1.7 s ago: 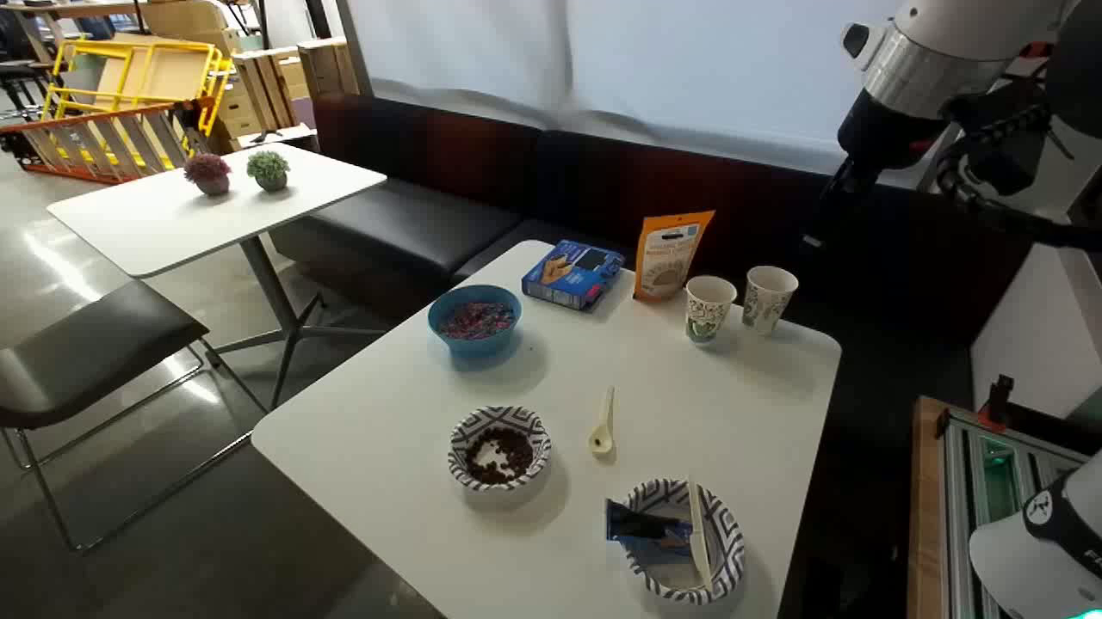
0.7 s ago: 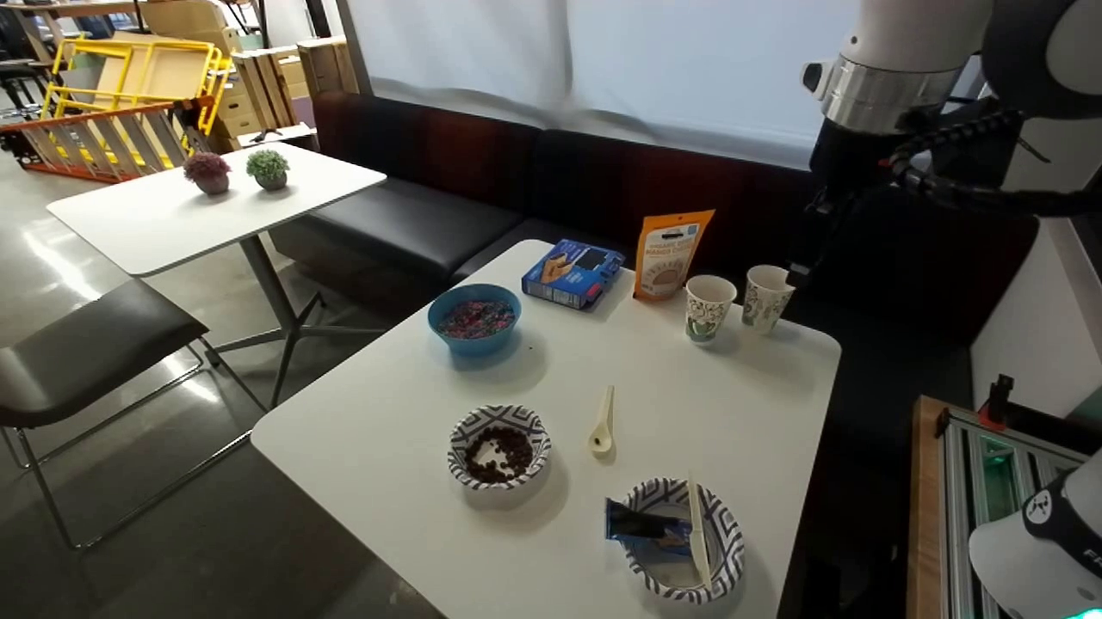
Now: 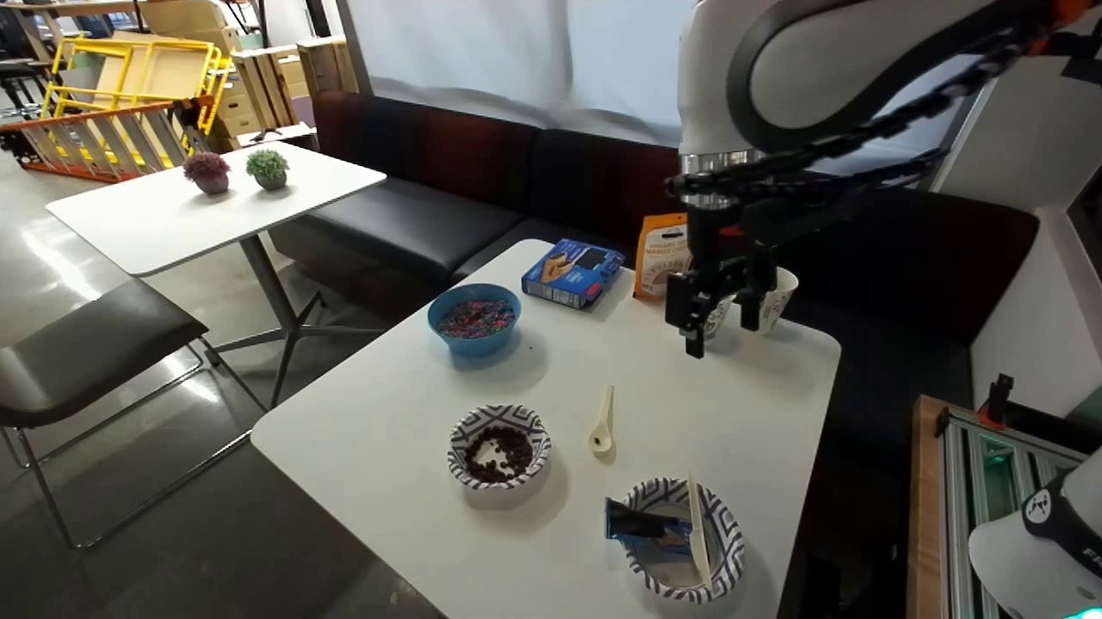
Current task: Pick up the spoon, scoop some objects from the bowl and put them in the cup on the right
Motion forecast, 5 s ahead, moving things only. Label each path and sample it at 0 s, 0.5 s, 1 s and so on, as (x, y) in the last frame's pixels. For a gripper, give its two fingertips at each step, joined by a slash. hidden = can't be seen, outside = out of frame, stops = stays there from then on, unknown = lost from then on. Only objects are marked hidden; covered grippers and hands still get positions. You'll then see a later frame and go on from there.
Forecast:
cream plastic spoon: (604, 428) (604, 428) (604, 428) (604, 428) (604, 428) (604, 428) (604, 428) (604, 426) (603, 424) (596, 417) (563, 391)
gripper: (749, 329)/(699, 355) (694, 374)/(634, 381) (641, 391)/(583, 377) (627, 393)/(573, 374) (630, 394)/(576, 377) (631, 406)/(578, 391) (627, 420)/(582, 408) (614, 421)/(592, 416) (609, 422)/(599, 419) (603, 420)/(594, 418) (569, 384)/(560, 381)

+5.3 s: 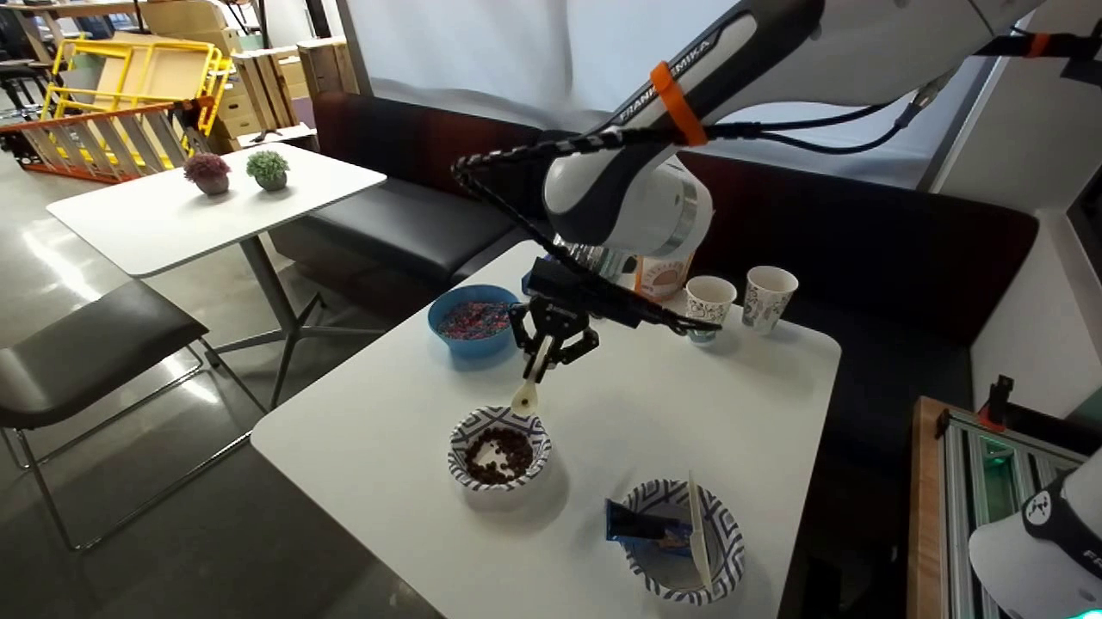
cream plastic spoon: (530, 383) (521, 379) (513, 388) (506, 397) (508, 397) (518, 393) (511, 406) (507, 412) stops
gripper: (538, 378)/(529, 375) (525, 372)/(516, 370) (529, 381)/(521, 380) (511, 391)/(503, 389) (513, 386)/(505, 385) (523, 385)/(515, 385) (512, 396)/(504, 397) (505, 396)/(497, 397) stops

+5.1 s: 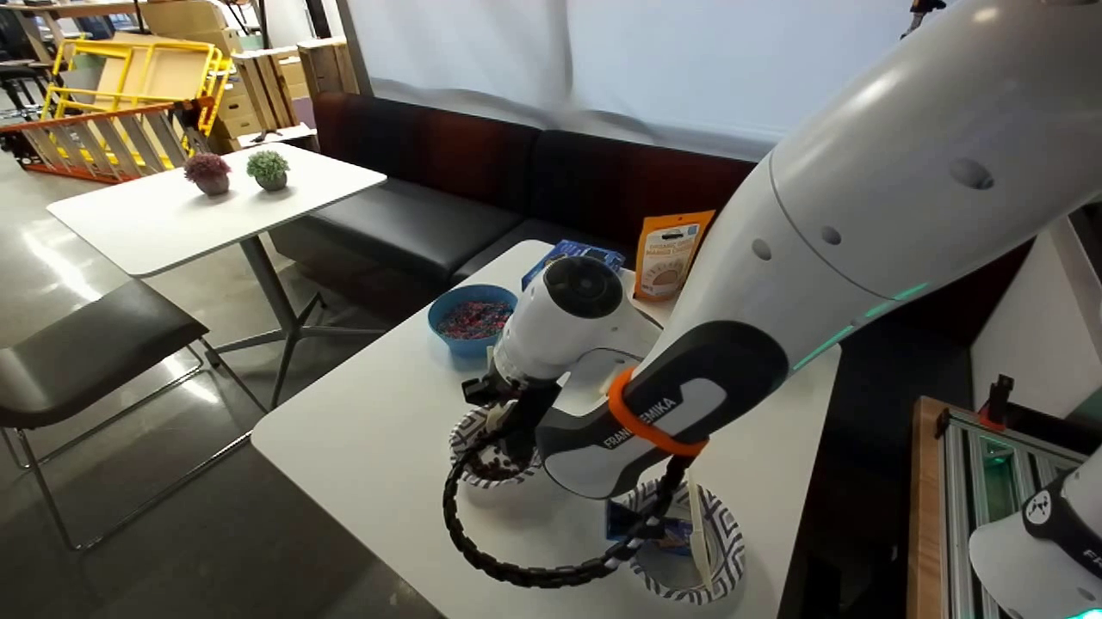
cream plastic spoon: (501, 409) (499, 417) (498, 425) (502, 426) (503, 435) (504, 444) (511, 433) (535, 402) (545, 397) (548, 404) (555, 409)
patterned paper bowl with brown beans: (498, 449) (496, 457) (498, 463) (501, 461) (502, 471) (504, 483) (513, 469) (539, 431) (550, 424) (553, 432) (554, 434)
small clump of brown beans: (499, 457) (498, 465) (499, 471) (503, 469) (504, 477) (506, 486) (515, 473) (541, 435) (551, 429) (555, 437) (556, 442)
gripper: (501, 399)/(493, 401) (500, 405)/(492, 407) (501, 411)/(493, 413) (504, 416)/(496, 417) (503, 419)/(495, 421) (500, 439)/(492, 441) (513, 422)/(505, 424) (536, 390)/(528, 392) (546, 381)/(538, 383) (551, 392)/(544, 394) (558, 401)/(550, 403)

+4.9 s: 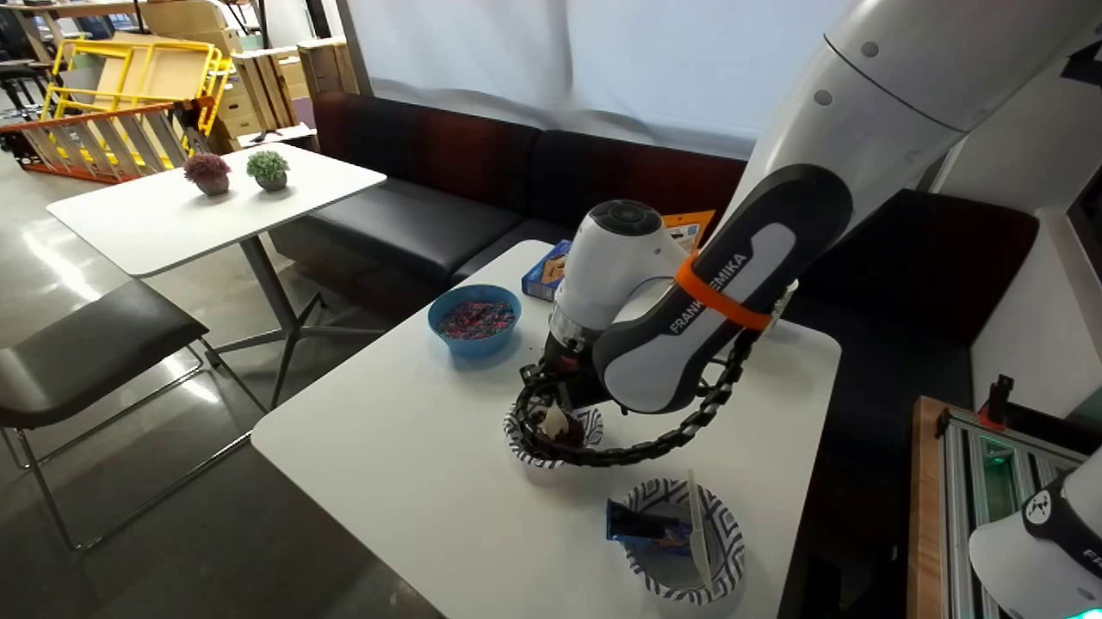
cream plastic spoon: (554, 407) (556, 415) (548, 420) (546, 409) (544, 406) (546, 418) (553, 444) (561, 452) (570, 461) (588, 470) (601, 476)
patterned paper bowl with brown beans: (554, 433) (554, 438) (551, 451) (550, 439) (548, 436) (549, 446) (552, 468) (562, 477) (575, 486) (580, 490) (592, 499)
patterned paper bowl with wrapper and knife: (680, 542) (680, 542) (680, 542) (680, 542) (680, 542) (680, 542) (680, 542) (680, 542) (687, 544) (692, 547) (709, 554)
small clump of brown beans: (556, 440) (556, 446) (553, 457) (552, 448) (550, 444) (552, 454) (555, 477) (565, 487) (578, 497) (591, 503) (604, 511)
gripper: (557, 398)/(550, 400) (557, 409)/(550, 411) (553, 419)/(546, 422) (555, 409)/(548, 411) (549, 403)/(542, 405) (550, 411)/(542, 413) (555, 435)/(547, 436) (563, 443)/(556, 445) (570, 451)/(562, 454) (587, 463)/(581, 467) (601, 473)/(594, 477)

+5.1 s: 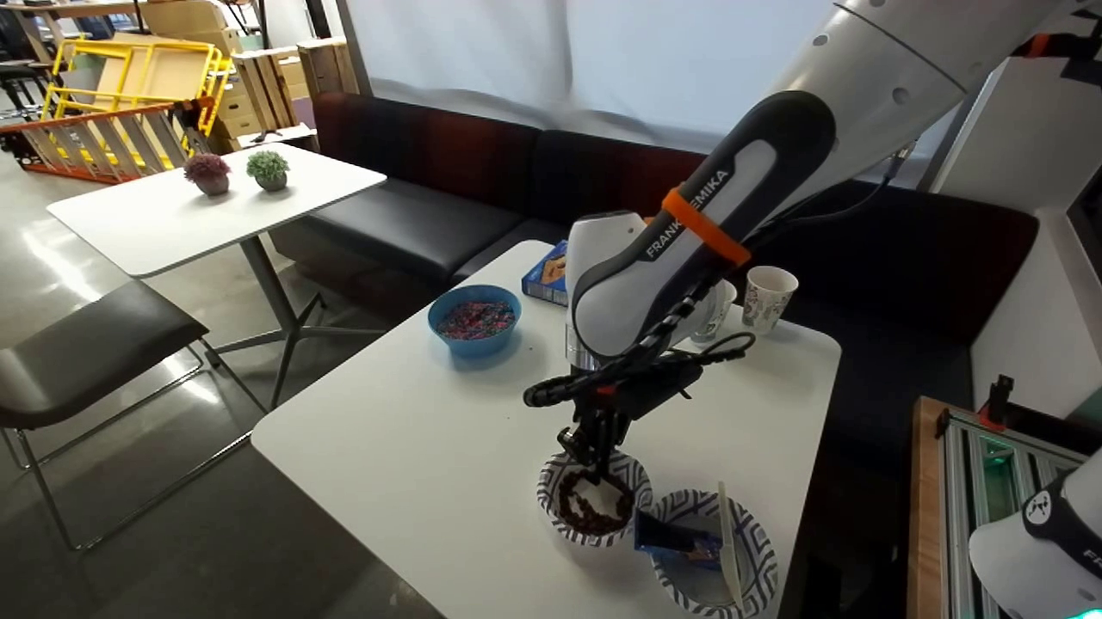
cream plastic spoon: (603, 476) (596, 477) (592, 467) (599, 442) (639, 432) (672, 424) (678, 415) (698, 366) (703, 337) (708, 309) (709, 308)
small clump of brown beans: (606, 512) (605, 510) (602, 497) (605, 472) (645, 461) (677, 452) (683, 442) (701, 390) (702, 354) (703, 321) (703, 320)
gripper: (601, 474)/(595, 478) (597, 478)/(590, 481) (583, 462)/(575, 463) (598, 437)/(590, 437) (644, 430)/(635, 428) (674, 421)/(665, 419) (678, 415)/(669, 414) (699, 363)/(690, 361) (711, 320)/(703, 316) (716, 304)/(709, 299) (718, 302)/(711, 298)

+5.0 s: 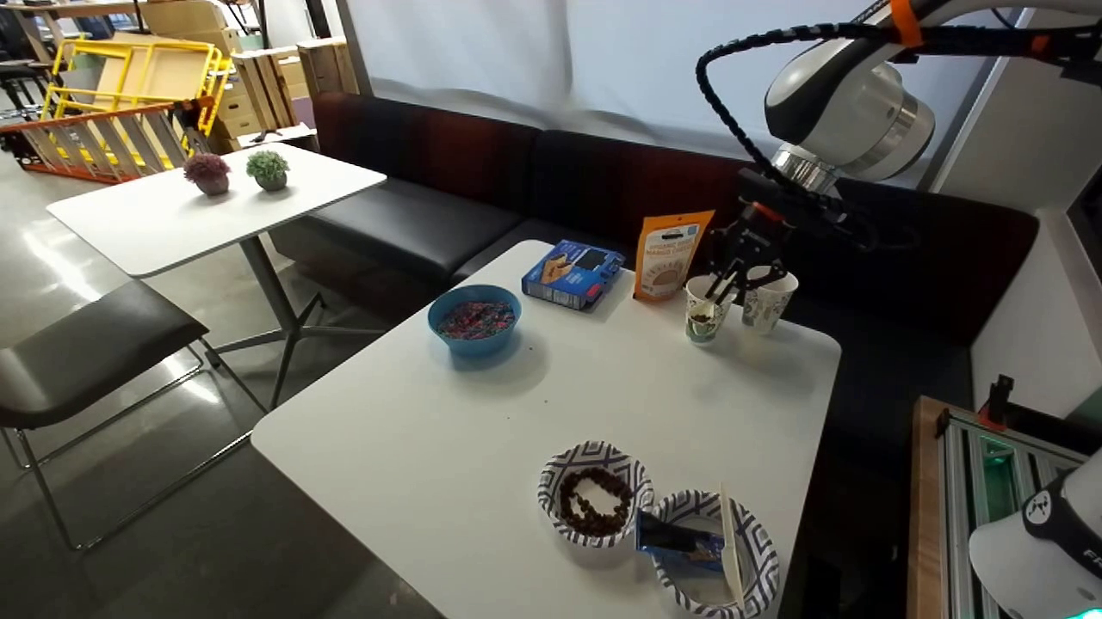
cream plastic spoon: (709, 308) (718, 301) (738, 280) (742, 264) (736, 261) (730, 265) (726, 265) (722, 265) (718, 262) (715, 256) (714, 250)
small clump of brown beans: (703, 320) (709, 313) (727, 292) (729, 275) (722, 273) (716, 277) (712, 278) (708, 278) hidden hidden hidden
gripper: (718, 302)/(711, 298) (726, 298)/(719, 294) (748, 279)/(741, 275) (753, 261)/(747, 257) (745, 258)/(740, 253) (739, 267)/(734, 262) (744, 274)/(740, 268) (743, 269)/(738, 263) (721, 255)/(717, 250) (732, 258)/(727, 253) (723, 243)/(718, 237)

